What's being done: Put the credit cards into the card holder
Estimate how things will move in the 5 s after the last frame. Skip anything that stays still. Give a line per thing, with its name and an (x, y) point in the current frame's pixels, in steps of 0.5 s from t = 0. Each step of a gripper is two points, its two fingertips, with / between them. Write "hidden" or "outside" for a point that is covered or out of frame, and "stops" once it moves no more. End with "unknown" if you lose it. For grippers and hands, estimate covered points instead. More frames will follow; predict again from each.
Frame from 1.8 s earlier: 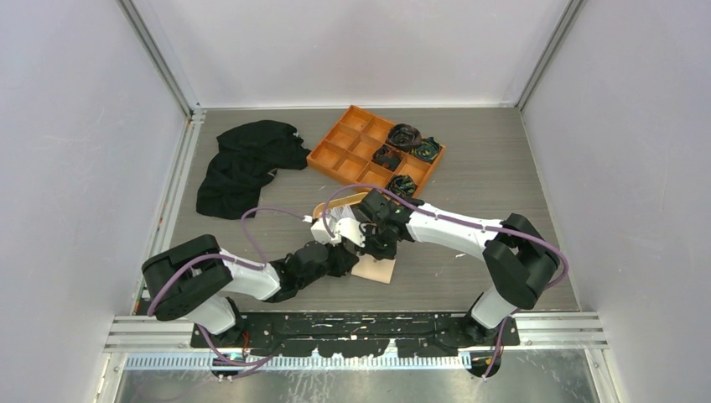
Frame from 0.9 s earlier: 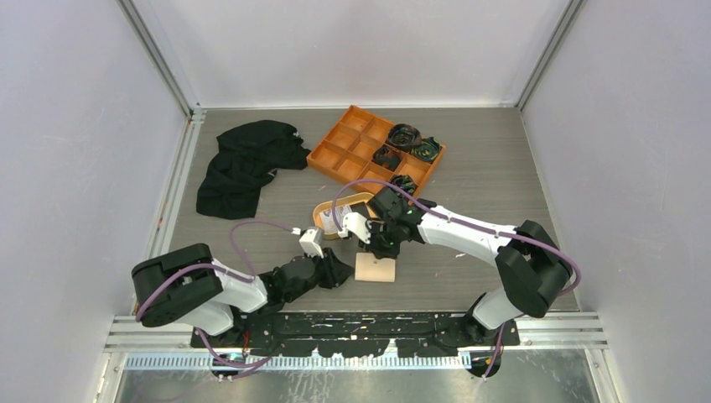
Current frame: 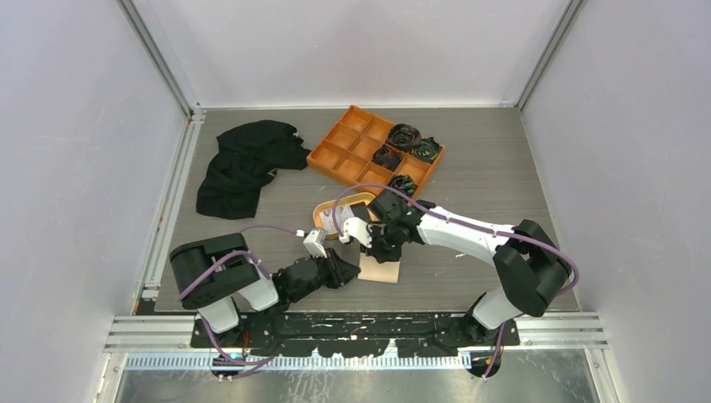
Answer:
robot's left gripper: (357, 268)/(359, 268) (357, 268)/(359, 268) (357, 268)/(360, 268) (357, 268)/(360, 268) (358, 268)/(360, 268) (358, 268)/(360, 268) (358, 268)/(360, 268) (358, 268)/(361, 268) (369, 263)/(371, 263) (372, 261)/(374, 261) (359, 254)/(361, 253)

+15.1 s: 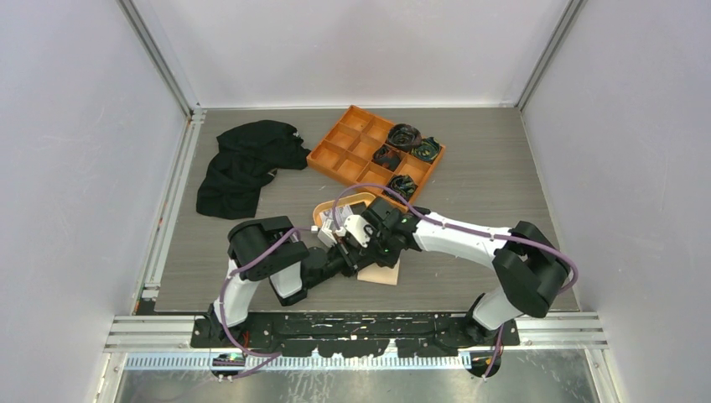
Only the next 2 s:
robot's right gripper: (380, 263)/(380, 263) (381, 264)/(381, 264) (383, 264)/(384, 264) (384, 254)/(385, 251) (403, 213)/(426, 190)

